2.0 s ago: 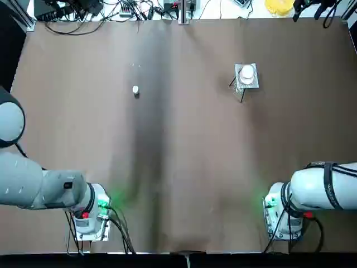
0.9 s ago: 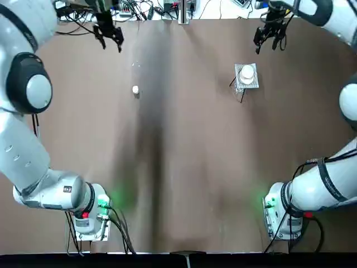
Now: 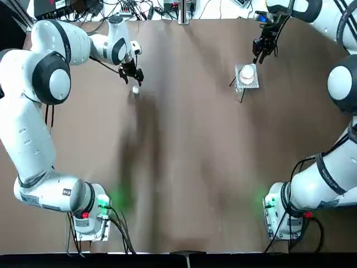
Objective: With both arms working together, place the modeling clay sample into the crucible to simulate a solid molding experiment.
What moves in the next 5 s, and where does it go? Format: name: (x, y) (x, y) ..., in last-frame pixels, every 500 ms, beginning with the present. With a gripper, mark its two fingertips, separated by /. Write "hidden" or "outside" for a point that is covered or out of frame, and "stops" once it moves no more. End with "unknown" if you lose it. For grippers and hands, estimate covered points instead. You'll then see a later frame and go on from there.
white modeling clay sample: (136, 90) (136, 90) (136, 90) (136, 90) (136, 90) (135, 89) (134, 81) (140, 70) (151, 65) (159, 65) (164, 66)
white ceramic crucible: (248, 71) (248, 71) (248, 71) (248, 71) (248, 71) (248, 72) (246, 69) (232, 65) (206, 68) (189, 72) (180, 76)
left gripper: (127, 84)/(140, 87) (129, 88)/(142, 91) (130, 90)/(141, 92) (132, 91)/(140, 93) (133, 92)/(139, 93) (133, 91)/(138, 92) (132, 82)/(137, 83) (138, 72)/(143, 72) (149, 68)/(155, 67) (157, 68)/(163, 66) (163, 70)/(168, 67)
right gripper: (254, 64)/(260, 64) (251, 71)/(257, 73) (251, 73)/(256, 74) (252, 73)/(255, 74) (252, 73)/(254, 74) (252, 74)/(254, 75) (251, 70)/(253, 71) (236, 67)/(239, 68) (210, 71)/(212, 73) (193, 75)/(195, 78) (183, 79)/(185, 82)

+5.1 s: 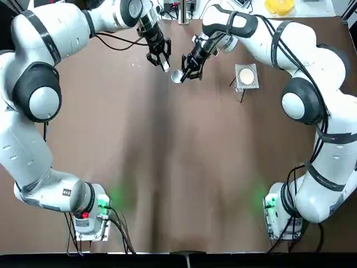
white modeling clay sample: (166, 66) (166, 66) (166, 66) (166, 63) (168, 65) (169, 68) (169, 70) (169, 72) (169, 72) (175, 70) (195, 65)
white ceramic crucible: (177, 76) (174, 75) (170, 74) (169, 75) (169, 75) (169, 74) (169, 73) (169, 73) (170, 72) (176, 69) (195, 65)
left gripper: (164, 70)/(170, 67) (164, 70)/(169, 66) (164, 70)/(168, 65) (165, 67)/(168, 61) (166, 69)/(170, 63) (166, 72)/(171, 66) (166, 75)/(172, 68) (164, 76)/(172, 67) (159, 74)/(169, 63) (146, 66)/(159, 55) (122, 51)/(138, 47)
right gripper: (181, 80)/(182, 83) (177, 80)/(179, 82) (173, 79)/(175, 81) (173, 80)/(174, 82) (172, 79)/(174, 81) (172, 77)/(173, 80) (172, 77)/(173, 79) (172, 77)/(173, 79) (172, 77)/(174, 79) (179, 74)/(181, 76) (199, 68)/(201, 70)

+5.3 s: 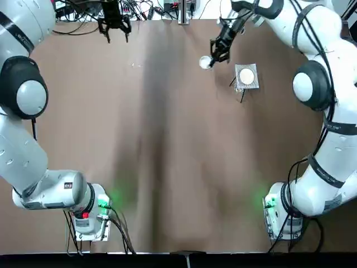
white modeling clay sample: (205, 63) (226, 60) (243, 64) (248, 68) (247, 70) stops
white ceramic crucible: (206, 63) (227, 59) (243, 62) (248, 67) (248, 68) stops
left gripper: (109, 43)/(127, 42) (96, 27)/(115, 32) (81, 20)/(99, 23) (73, 17)/(91, 18) (71, 15)/(90, 17) (71, 16)/(90, 18) (70, 16)/(90, 19) (70, 16)/(90, 20) (73, 18)/(92, 22) stops
right gripper: (210, 65)/(211, 67) (231, 62)/(233, 64) (247, 65)/(250, 66) (253, 69)/(255, 70) (252, 70)/(254, 71) (252, 71)/(254, 72) (252, 71)/(254, 73) (250, 71)/(255, 73) (250, 71)/(255, 73) (251, 71)/(256, 73) (252, 67)/(257, 70)

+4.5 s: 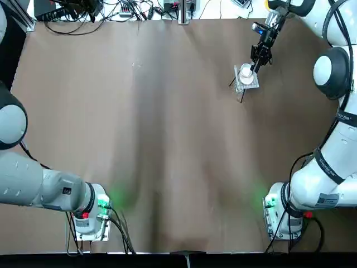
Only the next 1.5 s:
right gripper: (251, 71)/(256, 73) (252, 67)/(257, 69) (260, 48)/(270, 49) (269, 32)/(284, 33)

